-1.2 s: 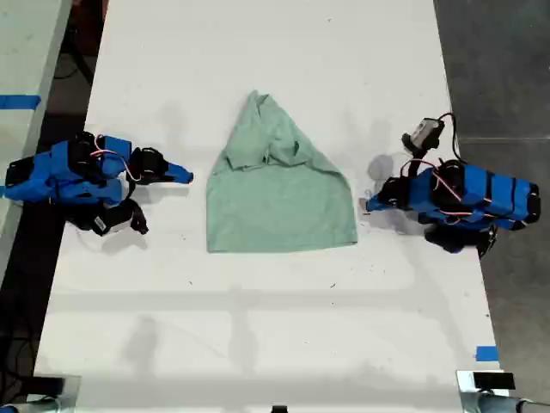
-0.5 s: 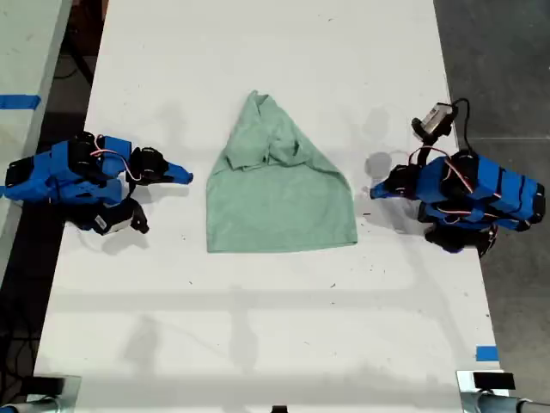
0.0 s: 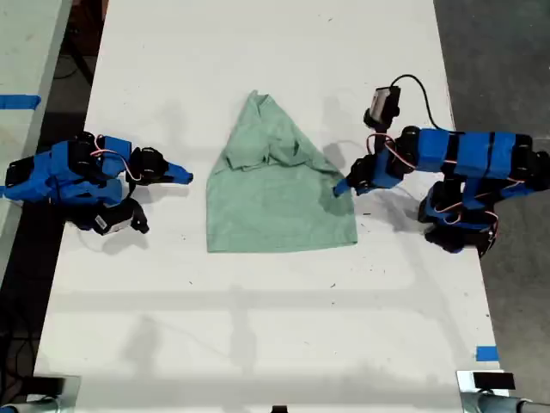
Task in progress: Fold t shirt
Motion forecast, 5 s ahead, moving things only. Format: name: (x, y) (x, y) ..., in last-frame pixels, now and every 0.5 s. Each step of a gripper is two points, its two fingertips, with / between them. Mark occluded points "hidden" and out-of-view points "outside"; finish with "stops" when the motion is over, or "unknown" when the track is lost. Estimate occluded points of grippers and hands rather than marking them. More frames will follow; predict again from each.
green t-shirt: (277, 189) (280, 190) (286, 191) (280, 192) (267, 192) (262, 192) stops
robot's right gripper: (352, 189)/(367, 191) (355, 201)/(370, 201) (356, 199)/(358, 199) (327, 190)/(329, 189) (300, 210)/(309, 208) (308, 193)/(332, 188) (355, 197)/(357, 197) (371, 215)/(372, 215) stops

